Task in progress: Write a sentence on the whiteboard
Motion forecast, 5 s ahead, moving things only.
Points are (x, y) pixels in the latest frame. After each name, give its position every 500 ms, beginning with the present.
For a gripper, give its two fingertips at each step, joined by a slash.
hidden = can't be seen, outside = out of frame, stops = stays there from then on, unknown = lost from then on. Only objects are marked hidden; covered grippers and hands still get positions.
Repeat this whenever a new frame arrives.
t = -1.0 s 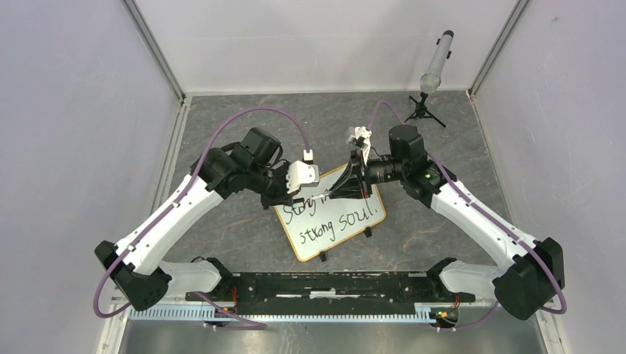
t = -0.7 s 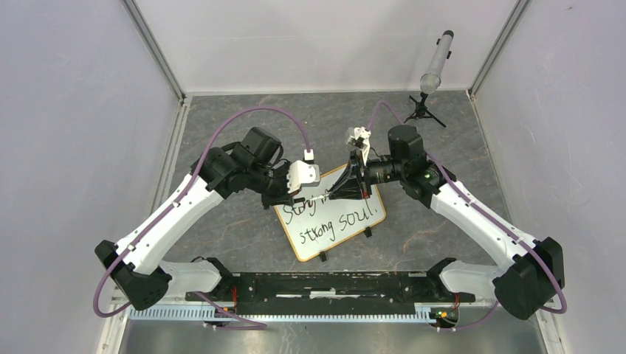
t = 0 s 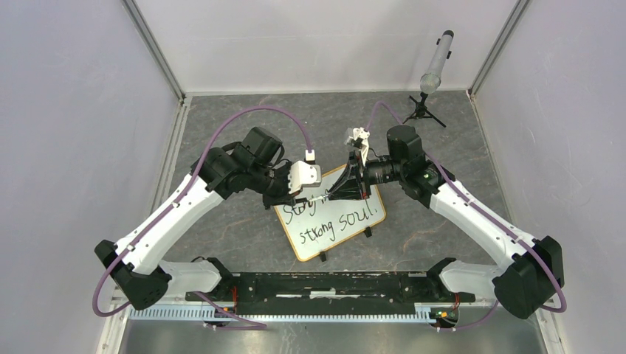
black marker cap: (299, 200) (300, 202) (300, 204) (301, 204) (302, 204) (302, 203) (307, 202) (308, 203) (308, 203) (309, 197) (309, 192)
robot's left gripper: (296, 203)/(296, 203) (295, 205)/(295, 205) (295, 208)/(295, 208) (295, 207)/(295, 207) (294, 207)/(294, 207) (296, 206)/(296, 206) (304, 205)/(304, 205) (306, 206)/(306, 206) (305, 209)/(305, 209) (306, 185)/(310, 199) (310, 180)/(313, 200)

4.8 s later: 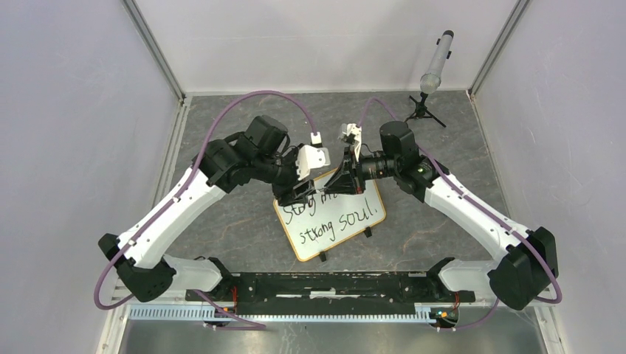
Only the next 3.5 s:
white marker pen: (322, 189) (323, 187) (311, 164) (248, 152) (226, 175) (226, 191) stops
black marker cap: (309, 193) (310, 191) (296, 173) (239, 168) (220, 190) (221, 204) (223, 209) (223, 209)
robot's left gripper: (305, 180)/(309, 201) (315, 187)/(316, 194) (302, 179)/(302, 179) (240, 147)/(240, 147) (224, 191)/(224, 191) (224, 201)/(226, 201) (222, 204)/(231, 205) (201, 148)/(225, 152)
robot's right gripper: (324, 189)/(325, 188) (321, 190)/(321, 189) (330, 180)/(332, 167) (383, 150)/(396, 132) (412, 176)/(430, 163) (412, 190)/(431, 177) (413, 190)/(431, 177) (434, 157)/(456, 143)

